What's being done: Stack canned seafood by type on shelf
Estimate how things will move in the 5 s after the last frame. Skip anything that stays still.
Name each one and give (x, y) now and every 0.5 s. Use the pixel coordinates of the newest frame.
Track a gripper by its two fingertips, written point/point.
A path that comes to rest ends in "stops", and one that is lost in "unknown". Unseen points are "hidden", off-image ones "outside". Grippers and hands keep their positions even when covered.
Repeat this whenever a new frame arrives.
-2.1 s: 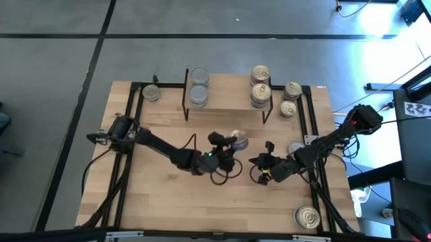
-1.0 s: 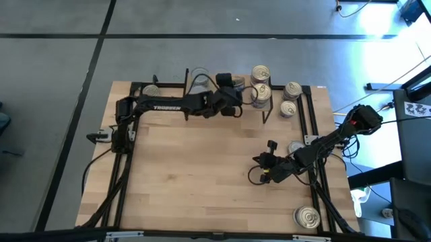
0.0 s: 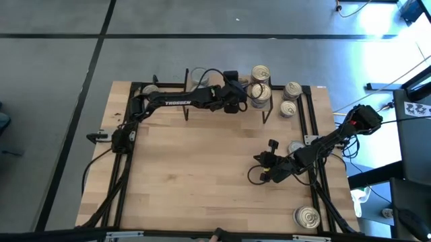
robot's left gripper: (238, 82)/(238, 90) (238, 83)/(239, 91) (239, 81)/(240, 94) (239, 85)/(240, 98) (234, 83)/(235, 96) (240, 81)/(240, 93) (240, 80)/(240, 92) (227, 116)/(229, 130) (224, 167)/(222, 181) (225, 184)/(225, 199) (226, 186)/(226, 201)
robot's right gripper: (254, 157)/(254, 157) (254, 158)/(254, 158) (254, 158)/(254, 158) (254, 158)/(254, 158) (254, 159)/(254, 159) (253, 159)/(254, 159) (253, 160)/(253, 159) (255, 169)/(255, 168) (267, 187)/(267, 186) (300, 216)/(300, 215) (307, 222)/(307, 221)

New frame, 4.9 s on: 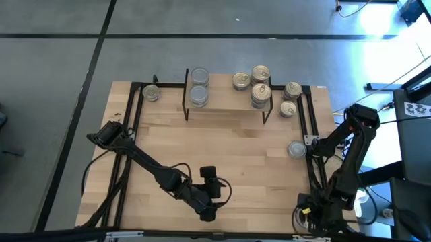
gold pull-tab can: (307, 217) (295, 212) (271, 196) (268, 193) (268, 193) (268, 193) (267, 192) (264, 191) (255, 188) (245, 184) (241, 182)
grey-lidded can: (304, 216) (292, 211) (270, 196) hidden hidden hidden hidden hidden hidden hidden (257, 187)
robot's left gripper: (226, 186)/(226, 201) (226, 186)/(226, 201) (226, 186)/(226, 201) (227, 185)/(228, 200) (241, 181)/(242, 195) (250, 180)/(251, 196) (258, 183)/(258, 198) (259, 182)/(259, 198) (246, 182)/(247, 197) (234, 179)/(236, 194) (224, 175)/(226, 191)
robot's right gripper: (309, 222)/(309, 221) (287, 209)/(287, 208) (269, 186)/(269, 185) (284, 190)/(284, 189) (283, 204)/(284, 194) (276, 204)/(276, 187) (270, 200)/(271, 184) (268, 199)/(269, 185) (256, 196)/(257, 182) (248, 190)/(249, 176) (253, 189)/(253, 175)

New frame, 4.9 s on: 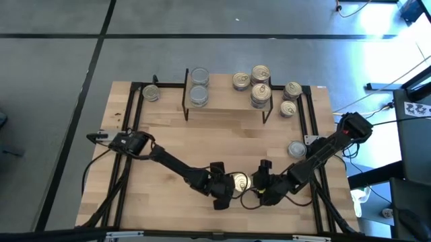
grey-lidded can: (256, 186) (261, 189) (275, 191) (289, 192) stops
robot's left gripper: (227, 178)/(229, 193) (226, 174)/(228, 190) (231, 175)/(233, 191) (231, 175)/(233, 191) (238, 178)/(239, 191) (238, 183)/(238, 183) (236, 184)/(236, 185) (233, 183)/(233, 183) stops
robot's right gripper: (251, 189)/(252, 176) (258, 194)/(258, 181) (271, 193)/(272, 179) (290, 196)/(291, 183) (264, 191)/(265, 177) (257, 187)/(261, 174) (255, 190)/(259, 176) (254, 193)/(256, 179) (250, 193)/(249, 180) (248, 190)/(244, 179) (249, 188)/(244, 180)

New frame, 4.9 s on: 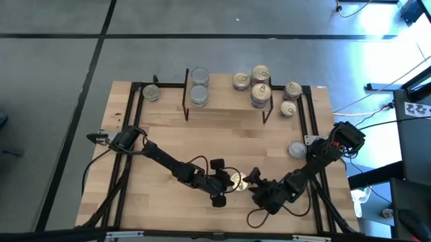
gold pull-tab can: (238, 182) (238, 180) (236, 179) (233, 179) (232, 178) (231, 178) (230, 177) (229, 177) (228, 174) (227, 167) (226, 157)
robot's left gripper: (231, 183)/(231, 183) (231, 183)/(231, 184) (230, 183)/(230, 183) (226, 180)/(226, 180) (224, 179)/(224, 179) (223, 179)/(223, 179) (224, 179)/(224, 180) (224, 179)/(224, 180) (224, 180)/(224, 180) (213, 172)/(213, 173) (196, 164)/(196, 164)
robot's right gripper: (248, 189)/(243, 179) (248, 185)/(242, 176) (247, 184)/(242, 176) (246, 185)/(242, 177) (244, 187)/(240, 178) (241, 184)/(236, 176) (239, 182)/(233, 176) (236, 181)/(230, 175) (233, 180)/(230, 173) (232, 175)/(230, 168) (229, 164)/(229, 157)

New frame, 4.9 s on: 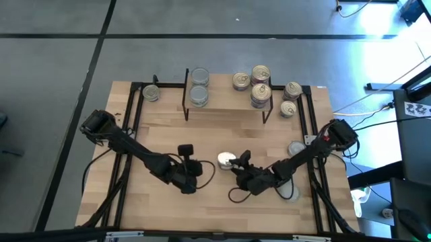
gold pull-tab can: (227, 161) (224, 141) (225, 112) (231, 95) (237, 79) (239, 75) (241, 75) stops
robot's left gripper: (200, 165)/(200, 166) (191, 161)/(191, 161) (190, 162)/(190, 162) (190, 161)/(190, 162) (191, 160)/(191, 160) (191, 158)/(191, 158) stops
robot's right gripper: (230, 167)/(229, 160) (225, 151)/(225, 144) (226, 121)/(228, 113) (232, 90)/(235, 82) (238, 82)/(241, 73) (240, 81)/(243, 73) (241, 82)/(244, 74) (241, 87)/(246, 73) (237, 98)/(241, 83) (255, 143)/(260, 129) (282, 132)/(291, 122)

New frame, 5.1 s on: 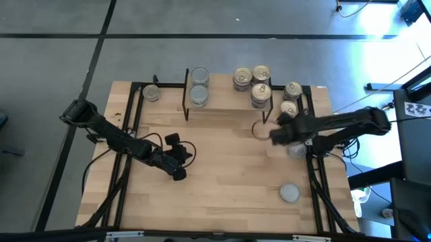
stack of gold pull-tab cans: (261, 95) (261, 95) (261, 95) (261, 95) (261, 95) (260, 96) (254, 99) (250, 101) stops
robot's right gripper: (286, 129)/(296, 119) (286, 112)/(297, 107) (293, 106)/(294, 106) (290, 104)/(290, 104) (289, 110)/(289, 110) (286, 115)/(286, 115) (283, 125)/(283, 125) (284, 129)/(284, 129) (289, 128)/(289, 128) (289, 125)/(289, 125) (290, 129)/(291, 129)

